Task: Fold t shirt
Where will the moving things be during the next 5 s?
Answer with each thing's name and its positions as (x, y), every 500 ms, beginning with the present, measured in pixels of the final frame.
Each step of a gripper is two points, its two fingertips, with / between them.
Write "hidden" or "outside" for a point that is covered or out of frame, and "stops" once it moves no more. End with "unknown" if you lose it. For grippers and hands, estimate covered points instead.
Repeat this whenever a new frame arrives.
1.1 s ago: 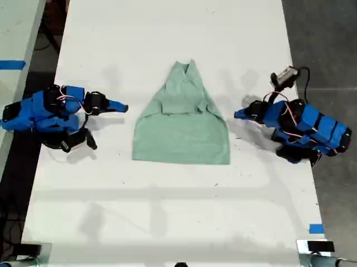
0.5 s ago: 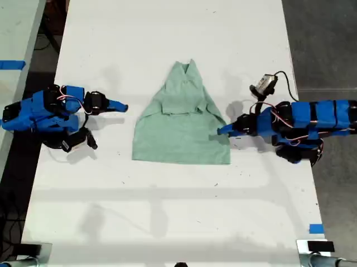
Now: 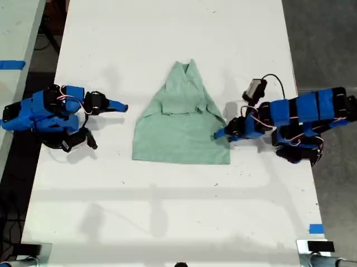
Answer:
robot's right gripper: (229, 139)/(218, 135) (228, 139)/(224, 138) (202, 131)/(201, 131) (211, 132)/(201, 131) (197, 134)/(187, 136) (181, 128)/(176, 130) (236, 126)/(234, 125) (239, 128)/(237, 128) (242, 130)/(240, 130) (244, 132)/(243, 132) (243, 134)/(242, 133)

